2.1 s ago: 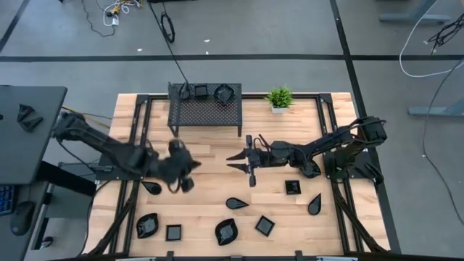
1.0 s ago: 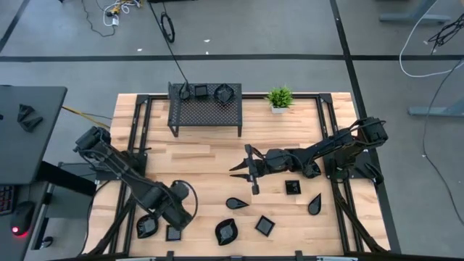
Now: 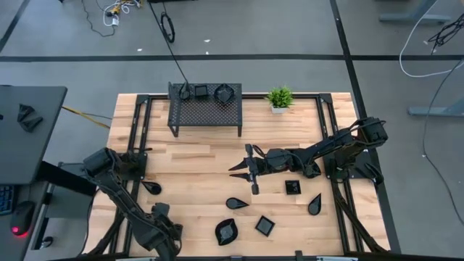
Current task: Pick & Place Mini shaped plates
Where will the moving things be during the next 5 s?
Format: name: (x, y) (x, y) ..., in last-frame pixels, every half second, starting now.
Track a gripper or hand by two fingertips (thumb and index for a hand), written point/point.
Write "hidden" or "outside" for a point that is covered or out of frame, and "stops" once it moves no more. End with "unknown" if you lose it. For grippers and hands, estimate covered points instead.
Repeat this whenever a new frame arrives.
black leaf-shaped plate: hidden hidden hidden (172, 196) (197, 193) (222, 191) (235, 189) (238, 188) (240, 188) (240, 182) (239, 165)
robot's left gripper: (154, 225)/(163, 228) (152, 224)/(157, 226) (153, 223)/(153, 224) (179, 204)/(179, 204) (219, 195)/(219, 195) (225, 198)/(225, 198) (229, 197)/(229, 198) (231, 196)/(231, 197) (232, 196)/(231, 197) (238, 188)/(236, 195) (209, 173)/(210, 182)
robot's right gripper: (229, 175)/(229, 171) (229, 175)/(229, 171) (229, 175)/(229, 171) (235, 172)/(234, 168) (256, 184)/(253, 178) (251, 199)/(244, 188) (250, 198)/(244, 189) (249, 198)/(243, 191) (246, 195)/(246, 194) (249, 194)/(249, 194) (249, 183)/(249, 183)

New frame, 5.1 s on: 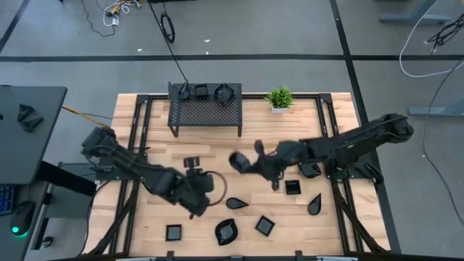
black leaf-shaped plate: (239, 162) (233, 135) (228, 109) (223, 94) stops
robot's left gripper: (207, 176)/(208, 184) (207, 177)/(208, 183) (209, 174)/(211, 179) (209, 174)/(211, 179) (209, 174)/(211, 179) (213, 181)/(214, 187) (211, 210)/(211, 216) (175, 246)/(175, 252) (173, 238)/(174, 242) (173, 235)/(174, 241) (174, 234)/(174, 239)
robot's right gripper: (245, 173)/(245, 173) (227, 109)/(227, 109) (230, 99)/(230, 98) (230, 100)/(228, 96) (230, 103)/(229, 95) (259, 161)/(257, 158) (263, 185)/(263, 184) (261, 174)/(261, 174) stops

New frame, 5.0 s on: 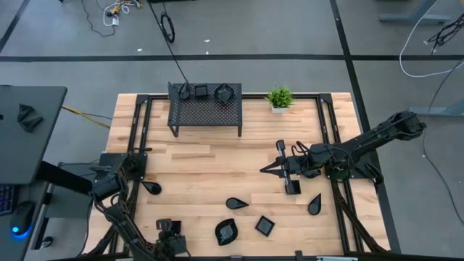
black square plate: (173, 229) (175, 229) (199, 186) (199, 102) hidden hidden hidden hidden hidden hidden hidden
robot's left gripper: (174, 234)/(174, 239) (176, 234)/(176, 234) (197, 192)/(197, 192) (206, 119)/(206, 119) (202, 87)/(202, 87) (202, 91)/(202, 91) (203, 93)/(203, 93) (201, 93)/(201, 93) (201, 93)/(201, 94) (199, 88)/(201, 95) (203, 96)/(204, 97)

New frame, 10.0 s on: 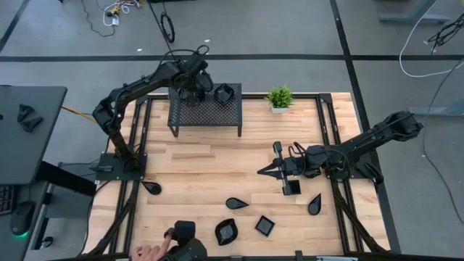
hand on the left: (175, 252)/(170, 234) (176, 254)/(171, 239) (175, 259)/(170, 247) (167, 251)/(164, 235) (174, 243)/(172, 225) (177, 245)/(174, 229) (179, 247)/(177, 233) (182, 247)/(179, 233) (181, 247)/(179, 232) stops
robot's left gripper: (199, 83)/(199, 91) (200, 88)/(200, 89) (200, 89)/(200, 89) (198, 70)/(198, 71) (201, 76)/(200, 76) (202, 80)/(202, 80) (204, 82)/(204, 82) stops

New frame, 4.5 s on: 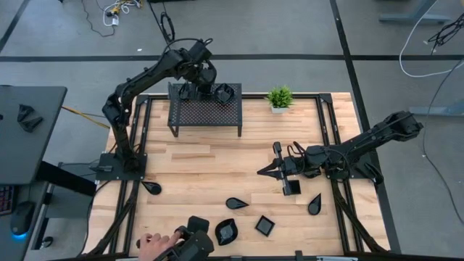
hand on the left: (181, 246)/(179, 231) (181, 246)/(177, 230) (184, 246)/(179, 231) (184, 248)/(178, 235) (183, 251)/(174, 240) (184, 255)/(175, 244) (185, 258)/(175, 247) outside outside outside outside
robot's left gripper: (206, 83)/(205, 84) (207, 79)/(206, 84) (211, 88)/(211, 89) (203, 86)/(203, 86) (201, 89)/(201, 89) (204, 91)/(204, 91) (203, 88)/(203, 89) (213, 111)/(213, 111) (224, 173)/(224, 173) (222, 230)/(222, 232) (223, 243)/(217, 253)
robot's right gripper: (257, 173)/(257, 173) (257, 173)/(257, 173) (257, 174)/(257, 173) (257, 174)/(257, 173) (257, 174)/(257, 173) (257, 174)/(257, 173) (257, 174)/(257, 173) (257, 174)/(257, 174) (261, 185)/(260, 184) (267, 208)/(267, 207) (269, 212)/(268, 211)

